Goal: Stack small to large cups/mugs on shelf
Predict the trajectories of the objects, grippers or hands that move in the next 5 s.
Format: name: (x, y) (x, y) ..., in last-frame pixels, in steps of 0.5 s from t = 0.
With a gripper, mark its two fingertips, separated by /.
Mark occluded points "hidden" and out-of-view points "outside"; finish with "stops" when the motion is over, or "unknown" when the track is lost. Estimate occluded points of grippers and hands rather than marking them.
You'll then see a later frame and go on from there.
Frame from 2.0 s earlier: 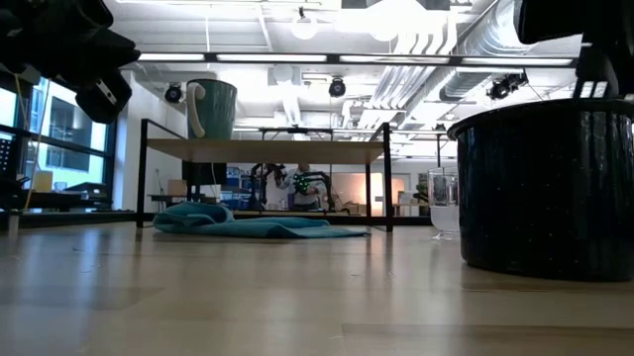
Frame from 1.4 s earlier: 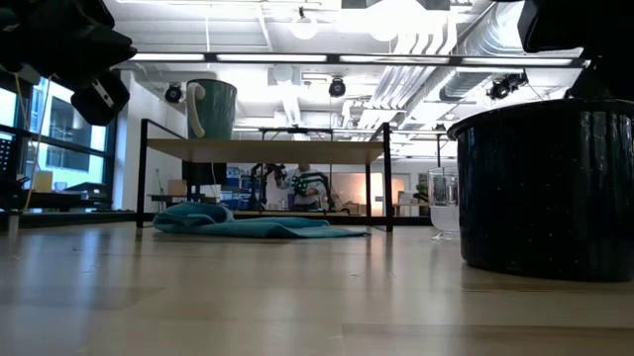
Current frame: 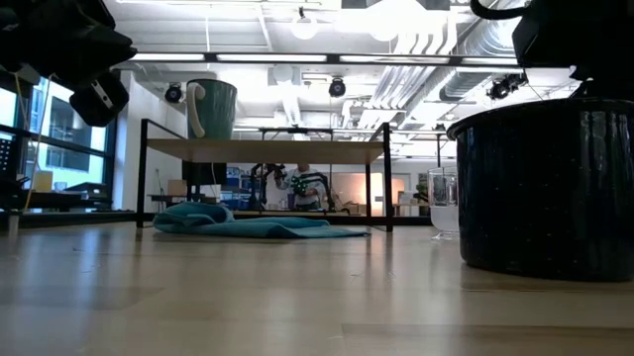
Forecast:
dark speckled enamel mug: (551, 190) (544, 190) (531, 190) (505, 188) (474, 153) (465, 126) (464, 114) (478, 127) (498, 155) (502, 162) (488, 146)
robot's right gripper: outside/(628, 176) (630, 164)/(607, 180) (617, 169)/(615, 171) (585, 164)/(584, 165) (545, 140)/(545, 141) (544, 120)/(544, 120) (552, 52)/(552, 52) (557, 50)/(557, 50) (571, 86)/(571, 86) (571, 101)/(571, 101) (559, 77)/(559, 77)

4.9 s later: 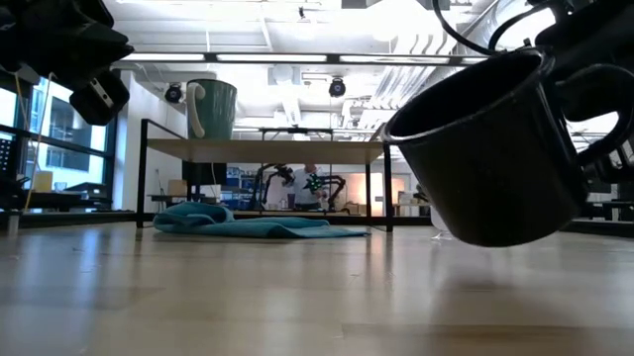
dark speckled enamel mug: (489, 147) (465, 130) (419, 110) (351, 95) (259, 78) (225, 97) (227, 127) (232, 151) (250, 154) (260, 157) (265, 160)
robot's left gripper: (134, 56)/(131, 52) (134, 55)/(131, 52) (133, 55)/(131, 51) (128, 53)/(125, 49) (112, 45)/(109, 40) stops
robot's right gripper: (560, 79)/(560, 79) (539, 73)/(539, 73) (475, 64)/(475, 64) (399, 24)/(399, 24) (321, 0)/(321, 0) (300, 22)/(300, 22) (290, 56)/(290, 56) (291, 78)/(291, 79) (289, 64)/(293, 85) (301, 64)/(306, 88) (300, 46)/(310, 97)

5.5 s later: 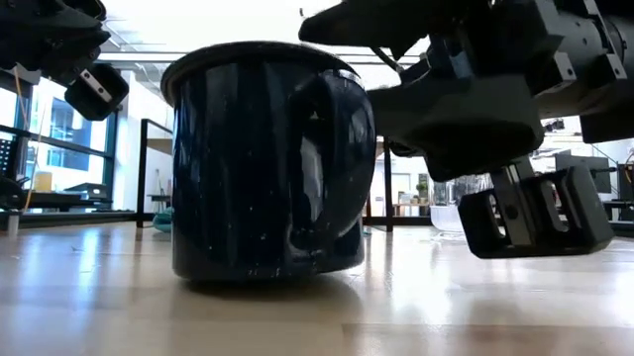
dark speckled enamel mug: (269, 163) (268, 173) (275, 156) (277, 177) stops
robot's left gripper: (109, 43)/(106, 39) (109, 42)/(106, 38) (112, 44)/(109, 39) (113, 44)/(109, 40) (113, 44)/(110, 40) (119, 48)/(116, 44) (121, 47)/(118, 44) (128, 50)/(126, 47) (128, 50)/(125, 46) (119, 46)/(116, 42) (106, 42)/(103, 37)
robot's right gripper: (316, 43)/(332, 107) (319, 65)/(337, 131) (328, 39)/(346, 107) (333, 61)/(367, 158) (364, 54)/(398, 151) (385, 11)/(405, 75) (355, 17)/(360, 73) (332, 50)/(328, 95) (284, 72)/(283, 116) (275, 79)/(274, 125) (257, 107)/(261, 143)

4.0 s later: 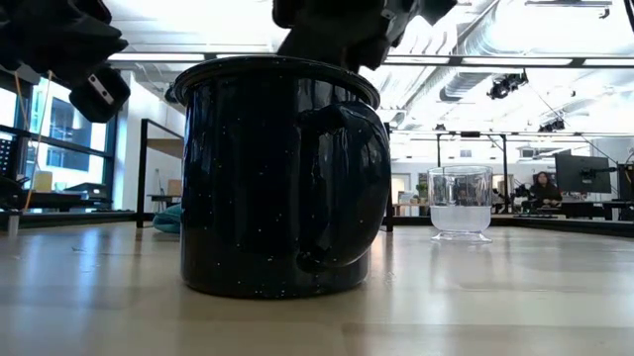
dark speckled enamel mug: (277, 177) (277, 177) (277, 177) (277, 177) (271, 169) (264, 161) (261, 149) (271, 124) (282, 98) (298, 75) (307, 54)
robot's left gripper: (128, 50)/(125, 46) (119, 46)/(116, 42) (106, 42)/(103, 37) (107, 42)/(103, 37) (107, 42)/(104, 37) (107, 42)/(104, 37) (108, 42)/(104, 38) (110, 43)/(107, 39) (112, 44)/(109, 39) (124, 48)/(121, 44) (137, 54)/(135, 50)
robot's right gripper: (284, 72)/(283, 116) (275, 79)/(274, 125) (257, 107)/(261, 143) (268, 122)/(270, 148) (268, 138)/(271, 160) (270, 153)/(271, 155) (272, 154)/(272, 154) (277, 126)/(277, 126) (287, 106)/(287, 107) (304, 84)/(304, 84) (312, 49)/(312, 49)

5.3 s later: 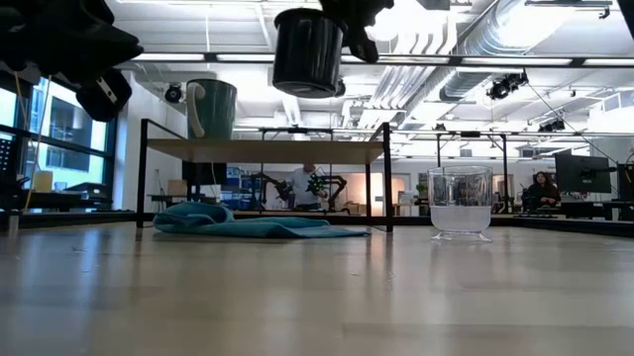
dark speckled enamel mug: (308, 53) (300, 69) (292, 85) (278, 96) (284, 110) (284, 113) (286, 114) (285, 116) stops
robot's left gripper: (144, 56)/(142, 52) (149, 59)/(147, 56) (154, 61)/(152, 58) (156, 63)/(155, 59) stops
robot's right gripper: (315, 52)/(315, 52) (325, 65)/(325, 65) (310, 84)/(310, 84) (289, 88)/(289, 88) (297, 104)/(297, 104) (292, 99)/(292, 99) (294, 101)/(294, 101) (293, 102)/(293, 102) (294, 109)/(294, 109) stops

